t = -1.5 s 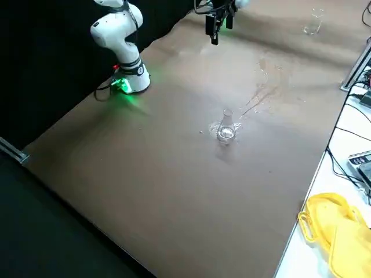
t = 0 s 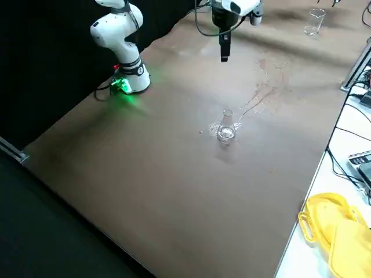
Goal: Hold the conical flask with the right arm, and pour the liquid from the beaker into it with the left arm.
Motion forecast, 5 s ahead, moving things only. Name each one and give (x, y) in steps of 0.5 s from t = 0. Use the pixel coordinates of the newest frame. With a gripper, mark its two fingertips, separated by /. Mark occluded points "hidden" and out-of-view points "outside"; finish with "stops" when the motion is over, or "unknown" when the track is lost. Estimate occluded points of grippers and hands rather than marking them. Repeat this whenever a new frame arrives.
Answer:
glass conical flask: (227, 126) (227, 126) (227, 126) (227, 126) (227, 126) (227, 126) (227, 126) (227, 126) (227, 126) (228, 126) (233, 122)
left gripper: (224, 61)/(226, 53) (225, 78)/(220, 68) (226, 94)/(214, 83) (227, 108)/(210, 96) (229, 110)/(211, 98) (232, 113)/(213, 101) (233, 115)/(215, 105) (234, 114)/(217, 105) (235, 113)/(221, 106) (236, 112)/(226, 107) (242, 108)/(232, 103)
right gripper: (318, 3)/(333, 6) (314, 8)/(330, 12) (311, 13)/(328, 18) (308, 18)/(326, 22) (306, 19)/(326, 24) (305, 21)/(325, 25) (305, 23)/(324, 27) (305, 25)/(325, 28) (306, 26)/(326, 28) stops

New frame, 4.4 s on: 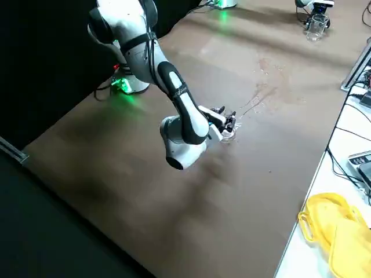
glass conical flask: (227, 126) (232, 123) (237, 120) (242, 115) (255, 97) (267, 78) (274, 65) (279, 54) (280, 51) (278, 49) (276, 47)
glass beaker: (317, 27) (317, 28) (317, 30) (317, 30) (321, 23) (326, 15) (323, 14) (316, 15) (309, 14) (303, 15) (297, 16)
left gripper: (235, 113)/(224, 108) (241, 109)/(230, 104) (246, 105)/(237, 100) (252, 100)/(243, 96) (266, 83)/(258, 79) (279, 66)/(272, 62) (287, 53)/(280, 50) (291, 43)/(284, 39) (292, 40)/(285, 36) (291, 39)/(284, 35) (289, 38)/(282, 34)
right gripper: (307, 26)/(327, 28) (306, 28)/(327, 30) (305, 30)/(327, 32) (305, 31)/(327, 33) (310, 24)/(331, 25) (315, 17)/(336, 18) (312, 15)/(333, 16) (305, 16)/(325, 18) (299, 14)/(319, 18) (293, 14)/(312, 19) (287, 15)/(305, 21)

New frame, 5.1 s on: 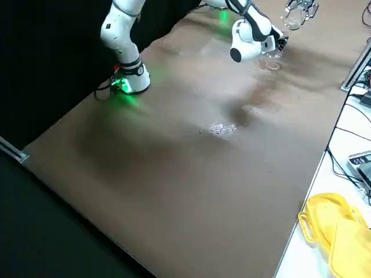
glass beaker: (296, 16) (292, 16) (289, 15) (286, 15) (287, 16) (287, 17) (287, 17) (286, 17) stops
right gripper: (286, 16)/(304, 21) (283, 15)/(300, 22) (280, 14)/(296, 22) (278, 14)/(293, 23) stops

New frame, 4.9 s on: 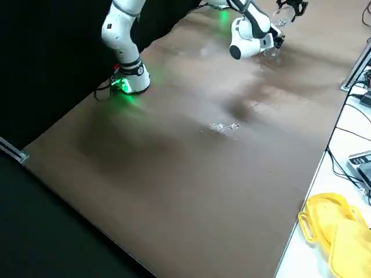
glass beaker: (283, 17) (284, 15) (285, 13) (283, 14) (282, 14) (282, 14) (282, 14) (282, 15) (282, 15) (283, 13) (294, 8)

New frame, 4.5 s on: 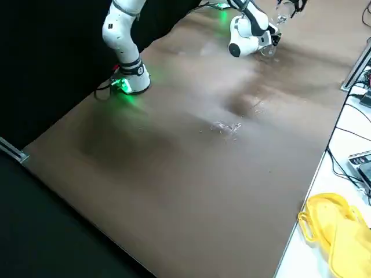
glass conical flask: (270, 43) (273, 52) (276, 61) (272, 76) (263, 96) (246, 111) (231, 124) stops
glass beaker: (283, 13) (295, 8) (308, 2) (312, 2) (311, 5) (305, 15) (300, 23) stops
left gripper: (281, 34)/(274, 30) (285, 42)/(277, 37) (289, 50)/(281, 45) (284, 64)/(277, 60) (273, 83)/(266, 78) (256, 96)/(249, 91) (241, 107)/(233, 103) (239, 110)/(232, 105) (238, 115)/(227, 106) (237, 120)/(222, 106) (238, 117)/(222, 102)
right gripper: (277, 7)/(291, 18) outside outside outside (303, 5)/(319, 8) (297, 12)/(314, 17) (293, 19)/(309, 25) (291, 22)/(308, 27) (291, 23)/(309, 28) (291, 24)/(310, 30) (301, 17)/(318, 21)

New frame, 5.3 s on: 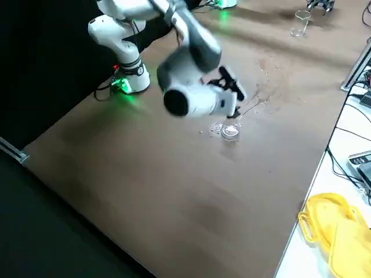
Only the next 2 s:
left gripper: (240, 114)/(224, 98) (232, 87)/(225, 74) (225, 62)/(226, 50) (222, 42)/(229, 26) (220, 27)/(230, 9)

